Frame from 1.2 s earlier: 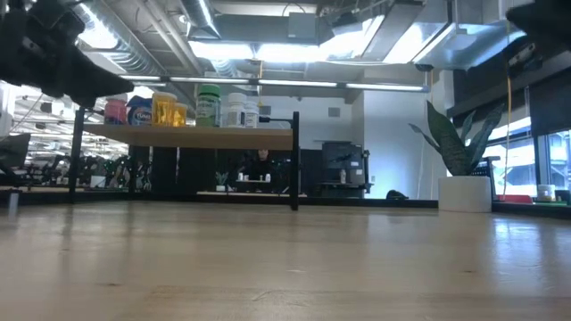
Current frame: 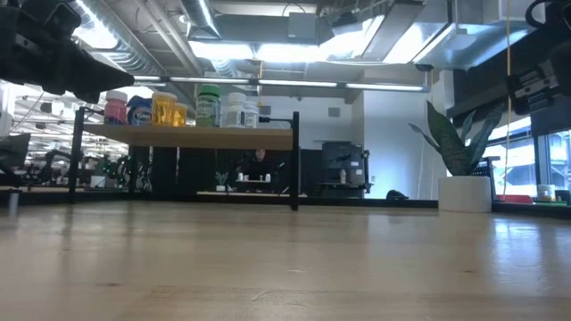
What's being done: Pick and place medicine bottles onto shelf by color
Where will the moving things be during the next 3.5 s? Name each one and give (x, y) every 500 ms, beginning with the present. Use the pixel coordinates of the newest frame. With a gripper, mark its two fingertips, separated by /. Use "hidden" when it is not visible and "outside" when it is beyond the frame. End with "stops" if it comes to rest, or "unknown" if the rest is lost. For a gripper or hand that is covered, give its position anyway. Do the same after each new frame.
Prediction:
robot's right gripper: (558, 54)/(557, 54) (569, 69)/(569, 69) stops

